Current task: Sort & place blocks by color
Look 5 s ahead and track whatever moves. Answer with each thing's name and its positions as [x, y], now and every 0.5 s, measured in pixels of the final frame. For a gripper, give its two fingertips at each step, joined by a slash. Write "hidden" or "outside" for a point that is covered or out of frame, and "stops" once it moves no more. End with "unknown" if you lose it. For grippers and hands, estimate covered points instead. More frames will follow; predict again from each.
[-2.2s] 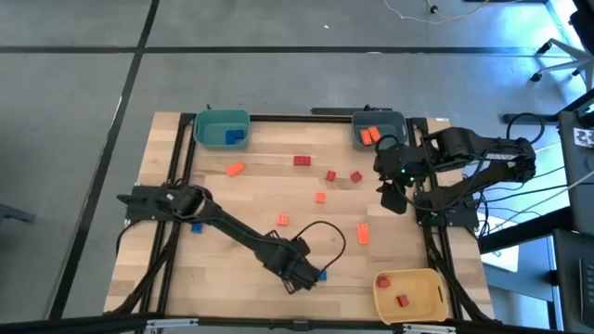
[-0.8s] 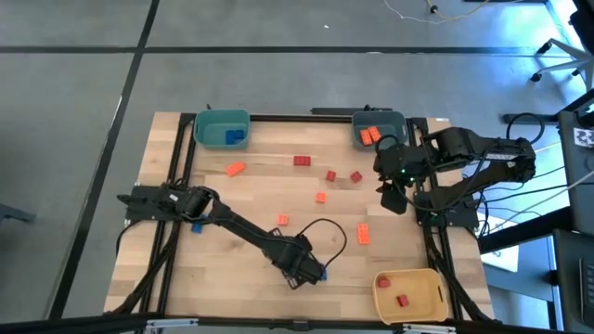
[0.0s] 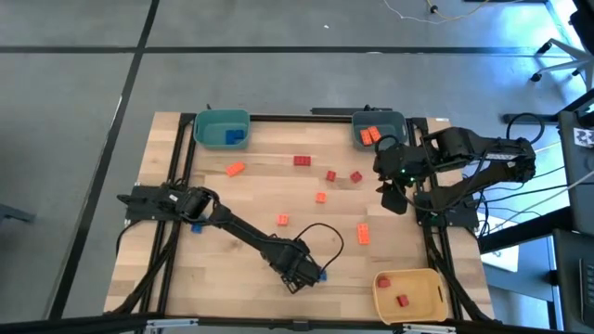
robot's left gripper: [281, 260]/[288, 271] [282, 260]/[288, 269] [281, 255]/[286, 261] [276, 226]/[281, 232] [269, 175]/[275, 181] [255, 141]/[262, 145] [234, 121]/[241, 125] [236, 122]/[243, 124] [235, 132]/[241, 133] [234, 133]/[243, 135] [232, 120]/[242, 123]
robot's right gripper: [377, 191]/[379, 181] [376, 191]/[378, 181] [375, 191]/[377, 181] [375, 194]/[376, 184] [375, 201]/[374, 191] [375, 202]/[374, 191] [375, 202]/[373, 191] [373, 201]/[371, 191] [367, 201]/[365, 190] stops

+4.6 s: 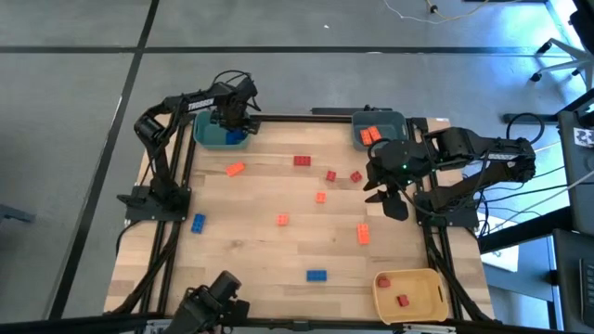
robot's left gripper: [235, 132]/[244, 134] [231, 116]/[242, 119] [250, 133]/[258, 141] [260, 193]/[267, 203] [252, 222]/[257, 235] [243, 215]/[248, 227] [242, 215]/[248, 227] [242, 215]/[248, 227] [244, 211]/[251, 222] [245, 207]/[252, 218] [245, 206]/[252, 218]
robot's right gripper: [366, 202]/[364, 191] [366, 202]/[364, 191] [366, 202]/[365, 191] [369, 203]/[366, 191] [365, 202]/[364, 192] [353, 193]/[360, 188] [363, 214]/[371, 210] [366, 228]/[374, 222] [359, 233]/[366, 230] [359, 225]/[366, 221] [363, 225]/[364, 225]

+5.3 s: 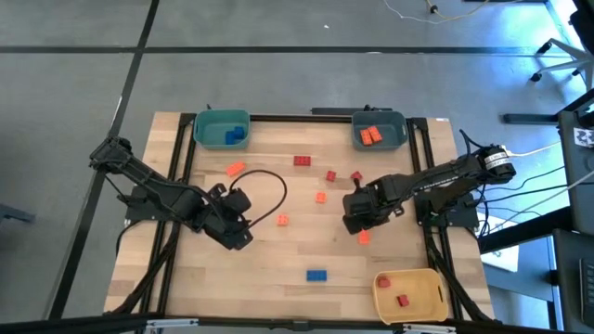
long orange block: [363, 234] [363, 234] [363, 234] [363, 234] [363, 234] [364, 234] [366, 227] [369, 211] [372, 192] [375, 160] [381, 133]
robot's left gripper: [245, 209]/[251, 221] [245, 210]/[251, 222] [245, 209]/[251, 221] [245, 209]/[251, 221] [245, 209]/[251, 221] [245, 209]/[251, 221] [245, 210]/[251, 222] [245, 210]/[251, 222] [248, 207]/[254, 218] [258, 194]/[265, 206] [260, 192]/[267, 203]
robot's right gripper: [365, 227]/[370, 225] [361, 227]/[371, 224] [361, 233]/[372, 232] [358, 235]/[369, 234] [359, 236]/[370, 234] [361, 236]/[369, 234] [359, 235]/[367, 233] [363, 223]/[371, 221] [365, 194]/[373, 194] [367, 148]/[375, 148] [378, 127]/[386, 128]

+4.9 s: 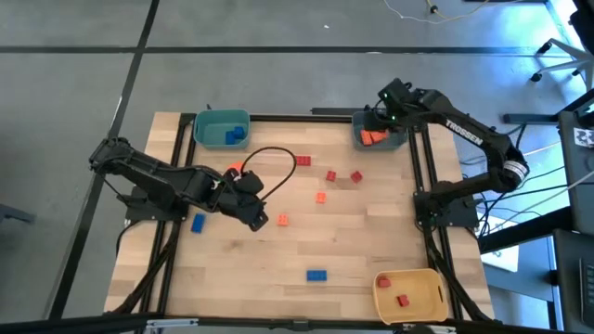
robot's left gripper: [260, 192]/[267, 203] [259, 192]/[267, 203] [260, 193]/[267, 203] [260, 193]/[267, 203] [260, 193]/[267, 203] [260, 193]/[267, 203] [260, 193]/[267, 203] [259, 194]/[267, 203] [287, 226]/[288, 238] [300, 255]/[297, 269] [324, 268]/[321, 283]
robot's right gripper: [377, 129]/[385, 130] [381, 128]/[388, 127] [381, 132]/[390, 132] [380, 130]/[389, 130] [380, 129]/[389, 129] [379, 128]/[389, 128] [375, 123]/[387, 122] [370, 128]/[379, 123] [376, 184]/[371, 170] [384, 234]/[374, 218] [408, 251]/[399, 235]

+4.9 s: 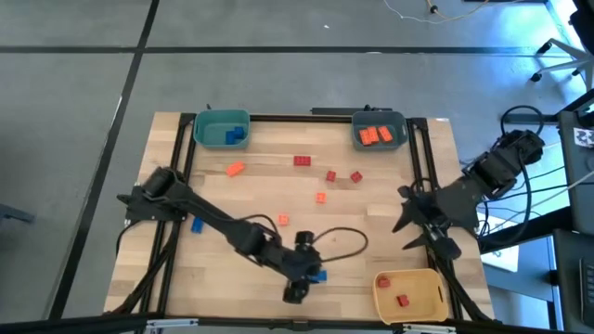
long blue block: [316, 276] hidden hidden hidden hidden hidden hidden hidden hidden hidden [235, 116]
robot's left gripper: [321, 267]/[318, 282] [323, 267]/[321, 282] [320, 265]/[319, 279] [319, 268]/[319, 281] [319, 271]/[318, 284] [318, 271]/[318, 283] [318, 272]/[319, 277] [319, 235]/[321, 240] [287, 170]/[291, 174] [256, 124]/[260, 126] [233, 107]/[237, 109]
robot's right gripper: [403, 249]/[393, 233] [417, 259]/[406, 243] [416, 259]/[406, 243] [416, 259]/[406, 243] [417, 259]/[406, 243] [417, 259]/[406, 243] [417, 259]/[406, 243] [417, 259]/[407, 244] [418, 260]/[407, 245] [415, 259]/[404, 243] [413, 258]/[403, 242]

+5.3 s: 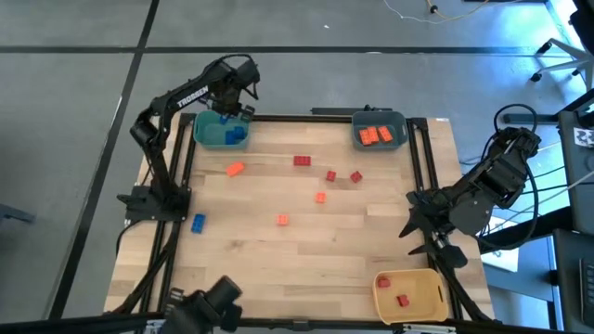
long blue block: [225, 117] [224, 124] [222, 132] hidden hidden hidden [221, 136] stops
robot's left gripper: [225, 115]/[229, 116] [224, 121]/[228, 122] [222, 130]/[227, 131] [221, 130]/[228, 132] [229, 115]/[236, 118] [257, 156]/[262, 162] [259, 196]/[262, 205] [256, 210]/[256, 220] [264, 217]/[264, 227] stops
robot's right gripper: [409, 254]/[400, 238] [404, 249]/[398, 233] [402, 248]/[397, 232] [401, 246]/[396, 230] [400, 245]/[395, 228] [391, 241]/[388, 225] [364, 219]/[367, 205] [346, 209]/[352, 197] [339, 208]/[344, 195] [346, 185]/[355, 177] [353, 167]/[364, 160]

